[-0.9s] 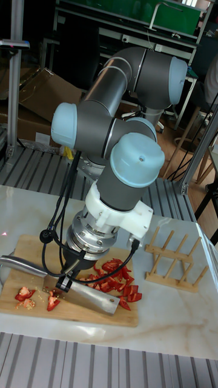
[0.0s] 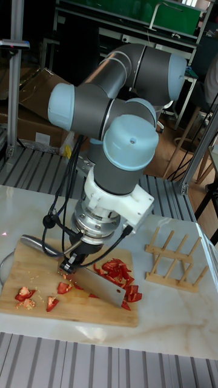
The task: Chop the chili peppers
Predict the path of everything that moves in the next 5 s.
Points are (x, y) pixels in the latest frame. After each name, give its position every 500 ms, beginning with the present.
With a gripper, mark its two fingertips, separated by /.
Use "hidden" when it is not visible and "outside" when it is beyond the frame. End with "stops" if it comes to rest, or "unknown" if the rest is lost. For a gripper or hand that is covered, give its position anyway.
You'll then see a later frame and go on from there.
steel cleaver: (79, 274) (79, 280) (80, 286) (84, 288) (94, 288) (104, 288) (96, 292) (79, 298) (62, 304) (60, 309) (68, 311)
red chili chunk: (64, 288) (65, 288) (65, 288) (68, 288) (74, 286) (80, 284) (82, 284) (82, 284) (82, 284) hidden hidden
red chili wedge with pith: (52, 303) (52, 303) (52, 303) (52, 303) (52, 303) (52, 303) (52, 303) (51, 303) (51, 302) (55, 302) (64, 303)
black two-finger gripper: (68, 273)/(71, 271) (69, 277)/(71, 275) (70, 281)/(73, 280) (74, 283)/(77, 281) (84, 283)/(87, 281) (94, 283)/(97, 281) (88, 285)/(91, 284) (73, 289)/(76, 288) (58, 293)/(62, 292) (57, 296)/(61, 296) (65, 299)/(69, 298)

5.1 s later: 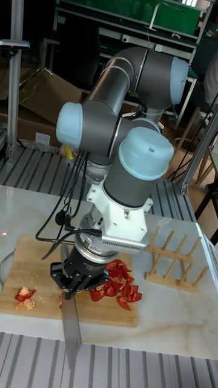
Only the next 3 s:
steel cleaver: (70, 312) (86, 307) (102, 303) (99, 293) (97, 281) (94, 264) (91, 247)
red chili wedge with pith: (65, 303) (80, 300) (95, 297) (90, 295) stops
red chili chunk: (97, 295) (100, 296) (103, 297) stops
black two-finger gripper: (67, 299)/(71, 299) (83, 295)/(87, 294) (99, 290)/(103, 290) (95, 283)/(99, 282) (94, 271)/(97, 271) (92, 253)/(96, 254) (91, 236)/(95, 237)

